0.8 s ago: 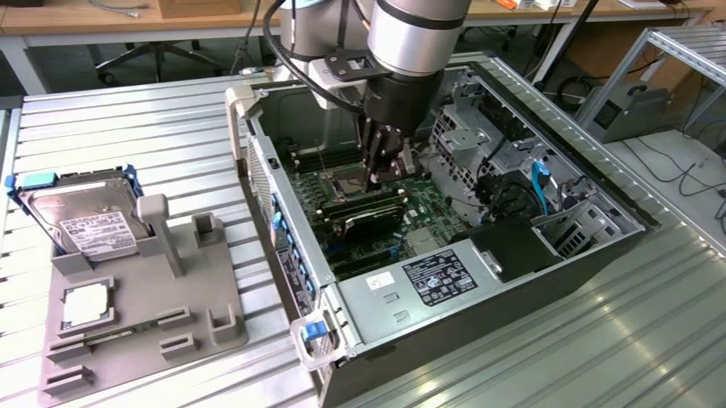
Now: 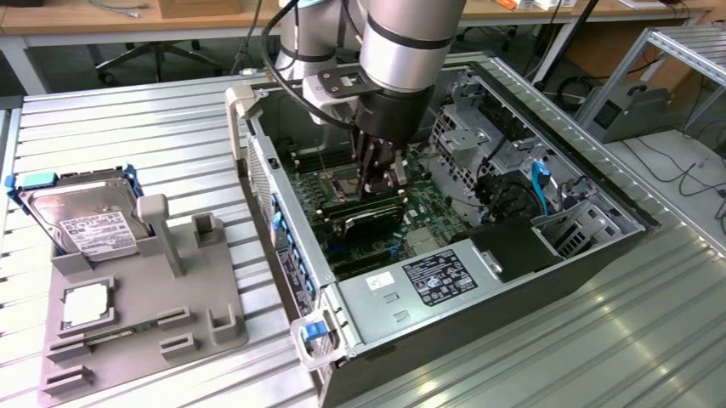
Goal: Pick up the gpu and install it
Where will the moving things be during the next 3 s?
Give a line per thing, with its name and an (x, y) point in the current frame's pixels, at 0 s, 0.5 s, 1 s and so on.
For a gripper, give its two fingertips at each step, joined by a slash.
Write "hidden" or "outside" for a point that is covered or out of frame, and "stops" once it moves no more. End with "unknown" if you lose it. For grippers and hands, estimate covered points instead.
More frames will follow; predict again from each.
gripper: (365, 192)/(365, 193) (364, 197)/(364, 197) (363, 201)/(363, 202) stops

